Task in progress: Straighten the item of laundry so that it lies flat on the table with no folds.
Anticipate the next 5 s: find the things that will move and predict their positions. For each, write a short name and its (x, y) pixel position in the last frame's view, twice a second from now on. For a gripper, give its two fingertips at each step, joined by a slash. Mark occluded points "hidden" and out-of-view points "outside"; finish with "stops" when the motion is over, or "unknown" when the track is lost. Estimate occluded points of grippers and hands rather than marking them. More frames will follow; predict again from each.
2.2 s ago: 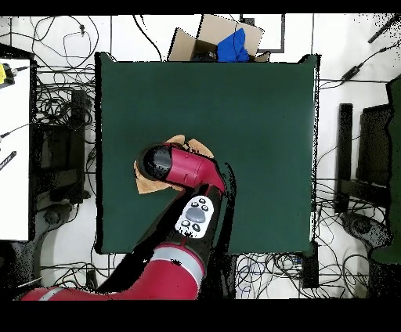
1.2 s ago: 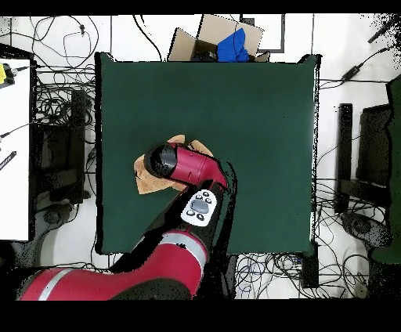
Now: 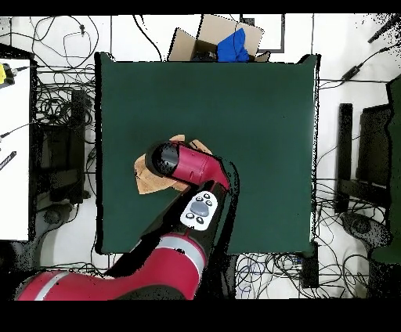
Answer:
gripper: (190, 150)/(201, 153) (187, 147)/(199, 150) (186, 139)/(198, 142) (186, 132)/(198, 134) (187, 135)/(199, 137) (189, 133)/(201, 136) (193, 138)/(204, 141) (194, 142)/(205, 145) (195, 142)/(206, 145) (197, 136)/(208, 139) (191, 135)/(203, 138)

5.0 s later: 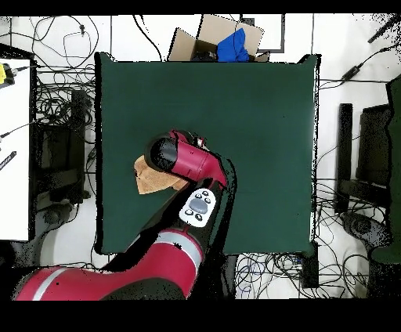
gripper: (191, 135)/(203, 138) (186, 134)/(197, 137) (185, 133)/(197, 136) (190, 134)/(201, 137) (190, 137)/(201, 140) (187, 145)/(198, 147) (185, 147)/(196, 150) (186, 147)/(195, 150) (190, 149)/(190, 149) stops

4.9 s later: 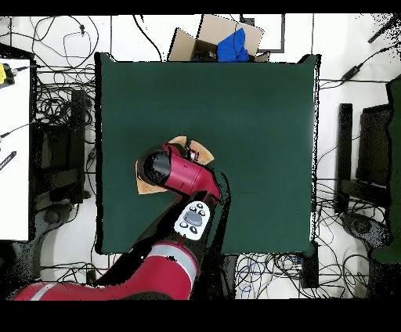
tan towel: (174, 166) (172, 168) (178, 164) (186, 163) (190, 164) (190, 165) (189, 166) (189, 167) (191, 168) (194, 171) (197, 172)
gripper: (190, 150)/(190, 150) (186, 158)/(186, 158) (193, 157)/(193, 157) (209, 158)/(209, 158) (213, 163)/(213, 163) (211, 165)/(211, 165) (207, 169)/(207, 169) (205, 171)/(205, 171) (209, 174)/(209, 174) (214, 175)/(214, 175) (217, 176)/(217, 176)

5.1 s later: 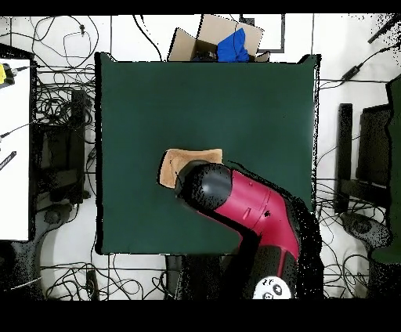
tan towel: (197, 172) (199, 174) (202, 175) (206, 174) (209, 174) (210, 174) (211, 174) (211, 172) (210, 172) (209, 174) (208, 175)
gripper: (217, 177)/(217, 177) (220, 179)/(220, 179) (222, 170)/(222, 170) (226, 166)/(226, 166) (231, 168)/(231, 168) (232, 168)/(232, 168) (231, 166)/(231, 166) (235, 159)/(235, 159) (235, 158)/(235, 158) (232, 163)/(232, 163) (230, 165)/(230, 165)

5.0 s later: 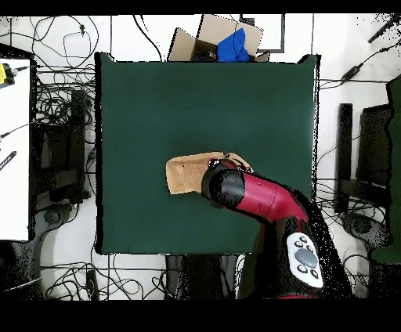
gripper: (230, 165)/(230, 165) (226, 165)/(228, 165) (217, 163)/(229, 165) (217, 163)/(229, 165) (217, 161)/(230, 163) (214, 159)/(227, 162) (216, 158)/(229, 161) (213, 157)/(226, 159) (209, 155)/(222, 157) (207, 155)/(219, 157) (202, 164)/(215, 167)

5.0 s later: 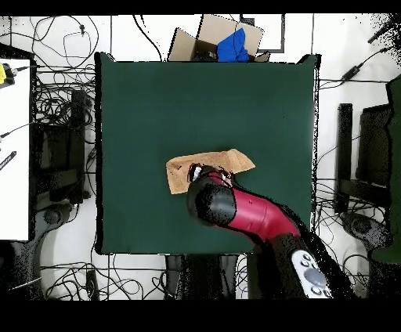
gripper: (202, 165)/(215, 168) (210, 172)/(224, 175) (208, 171)/(221, 174) (196, 167)/(210, 169) (198, 176)/(211, 179) (189, 183)/(202, 185) (184, 188)/(196, 190) (189, 189)/(201, 191) (198, 187)/(210, 191) (201, 182)/(213, 185) (205, 179)/(216, 183)

